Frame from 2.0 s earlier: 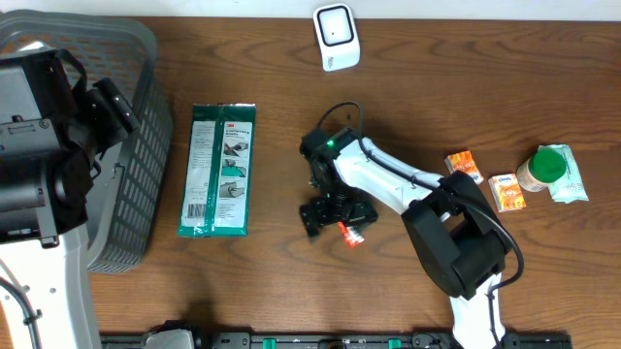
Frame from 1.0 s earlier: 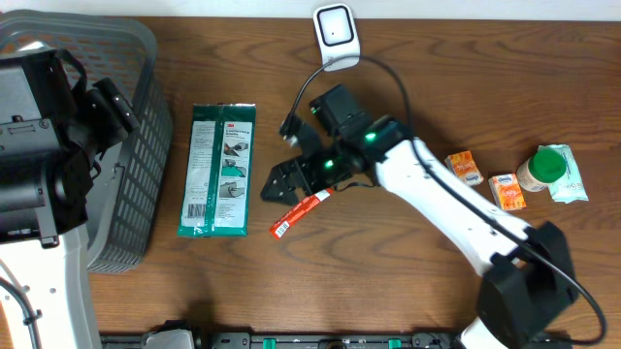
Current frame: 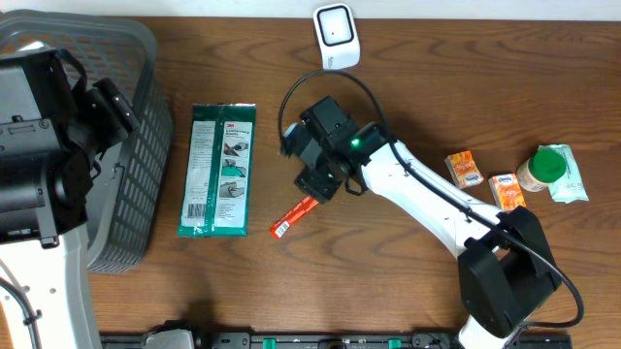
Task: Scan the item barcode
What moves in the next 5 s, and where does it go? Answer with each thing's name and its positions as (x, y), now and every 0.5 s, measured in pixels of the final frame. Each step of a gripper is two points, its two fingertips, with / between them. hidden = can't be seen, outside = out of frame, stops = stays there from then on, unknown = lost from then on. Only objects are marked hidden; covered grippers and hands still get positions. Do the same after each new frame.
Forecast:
red stick sachet: (302, 211) (302, 211) (297, 205) (306, 194) (310, 175) (313, 181) (315, 182) (317, 182) hidden (361, 97) hidden
robot's right gripper: (302, 190)/(318, 167) (302, 210)/(298, 179) (309, 206)/(308, 200) (318, 193)/(318, 193) (319, 179)/(319, 179) (312, 197)/(336, 175) (321, 195)/(330, 188) (322, 195)/(322, 195) (348, 154)/(348, 154) (401, 64)/(401, 64) outside

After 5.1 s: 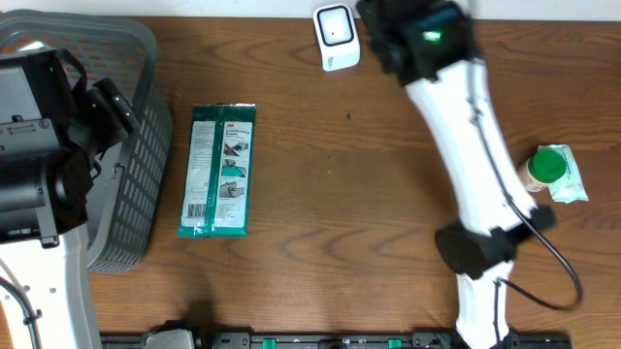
red stick sachet: hidden (363, 4) (356, 26) (357, 34) (354, 34) (352, 34) hidden hidden hidden (375, 32) (368, 27)
robot's right gripper: outside (374, 11)/(374, 11) (366, 40)/(366, 40) (362, 61)/(362, 61) (362, 47)/(362, 47) (363, 46)/(363, 46) (363, 61)/(363, 61) (368, 62)/(368, 62) (349, 41)/(349, 41) (370, 48)/(370, 48) (374, 53)/(374, 53)

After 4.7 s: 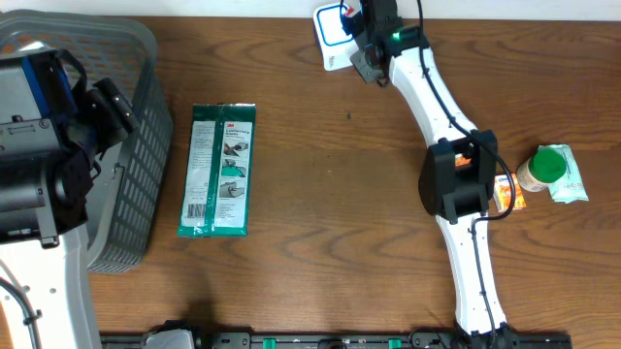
red stick sachet: (375, 32) (364, 23) (340, 16) (341, 15) (342, 14) (355, 22) (414, 67) (466, 134) (485, 175) (489, 188) (489, 188)
robot's right gripper: (373, 59)/(373, 59) (376, 34)/(376, 34) (359, 18)/(359, 18) (369, 30)/(369, 30) (357, 39)/(357, 39) (384, 10)/(384, 10) (435, 95)/(435, 95) (472, 155)/(472, 155) (467, 179)/(516, 184) (404, 151)/(440, 158) (249, 146)/(287, 139)

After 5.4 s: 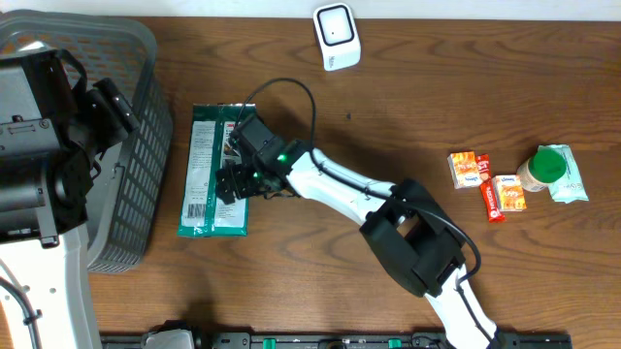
green 3M packet: (218, 170) (212, 171) (203, 166) (198, 164) (198, 161) (214, 164) (251, 175) (289, 187) (301, 179) (296, 157) (284, 145)
robot's right gripper: (217, 195)/(253, 187) (209, 203)/(235, 200) (200, 194)/(226, 191) (197, 193)/(215, 190) (189, 184)/(206, 180) (193, 184)/(206, 180) (215, 181)/(215, 181) (312, 196)/(312, 196) (333, 208)/(333, 208) (343, 166)/(343, 166) (324, 148)/(324, 148)

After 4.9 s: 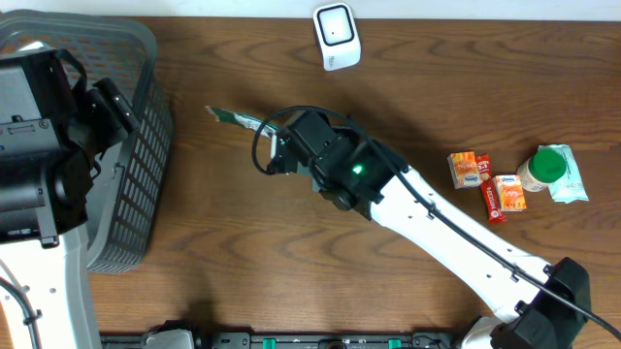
green 3M packet: (287, 143) (272, 152) (275, 148) (278, 145) (282, 142) (284, 142) (292, 131) (306, 31) (296, 17) (293, 31) (285, 38)
robot's right gripper: (328, 148)/(328, 148) (311, 157)/(311, 157) (314, 155)/(314, 155) (316, 153)/(316, 153) (321, 149)/(321, 149) (321, 149)/(321, 149) (322, 129)/(322, 129) (342, 27)/(342, 27) (323, 13)/(323, 13) (317, 24)/(317, 24) (315, 36)/(315, 36)

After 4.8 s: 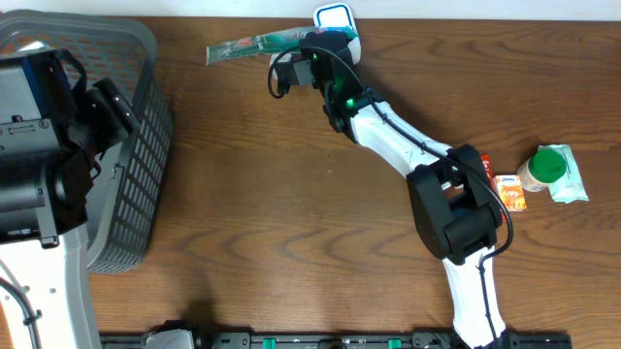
green 3M packet: (283, 43) (288, 31) (292, 20) (294, 45) (286, 24) (339, 69) (392, 113) (434, 148) stops
robot's right gripper: (311, 36)/(311, 36) (318, 29)/(318, 29) (321, 21)/(321, 21) (318, 47)/(318, 47) (316, 30)/(316, 30) (396, 73)/(396, 73) (439, 155)/(441, 155) (428, 165)/(472, 164) (437, 165)/(483, 163) stops

